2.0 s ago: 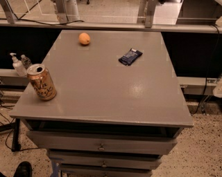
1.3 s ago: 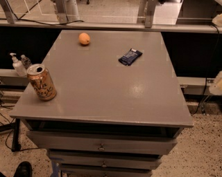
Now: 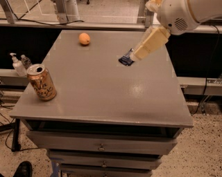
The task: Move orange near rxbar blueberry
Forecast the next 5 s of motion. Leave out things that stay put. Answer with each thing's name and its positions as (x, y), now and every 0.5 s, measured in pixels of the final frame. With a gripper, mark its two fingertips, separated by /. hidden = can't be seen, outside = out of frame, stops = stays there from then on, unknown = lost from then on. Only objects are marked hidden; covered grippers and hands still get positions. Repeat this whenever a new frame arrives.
robot gripper: (133, 57)/(147, 6) (130, 56)/(145, 4) (121, 53)/(138, 4) (112, 49)/(129, 6) (106, 47)/(122, 9) (100, 46)/(115, 11) (93, 46)/(107, 14) (85, 46)/(99, 18) (77, 46)/(93, 22) (75, 46)/(88, 27) (77, 42)/(82, 34)

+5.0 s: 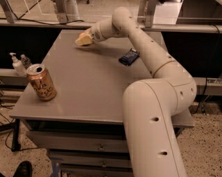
orange: (84, 38) (90, 35) (95, 32) (104, 32) (120, 41) (136, 49) (147, 56) (148, 57) stops
robot gripper: (77, 42)/(82, 34) (83, 39)/(88, 31) (89, 35)/(94, 28) (99, 35)/(103, 29) (114, 43)/(119, 36) (130, 51)/(135, 44) (140, 58)/(146, 51) (142, 60)/(147, 52) (142, 60)/(147, 53) (140, 63)/(151, 52) (131, 69)/(158, 49)

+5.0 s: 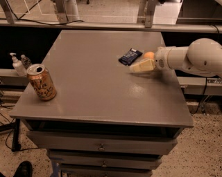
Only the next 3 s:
orange: (149, 58) (149, 58) (147, 58) (144, 58) (141, 59) (139, 59) (138, 59)
robot gripper: (131, 69)/(158, 49) (128, 67)/(154, 48) (124, 67)/(150, 47) (121, 67)/(147, 48) (120, 68)/(146, 50) (122, 69)/(149, 50) (130, 68)/(160, 49)

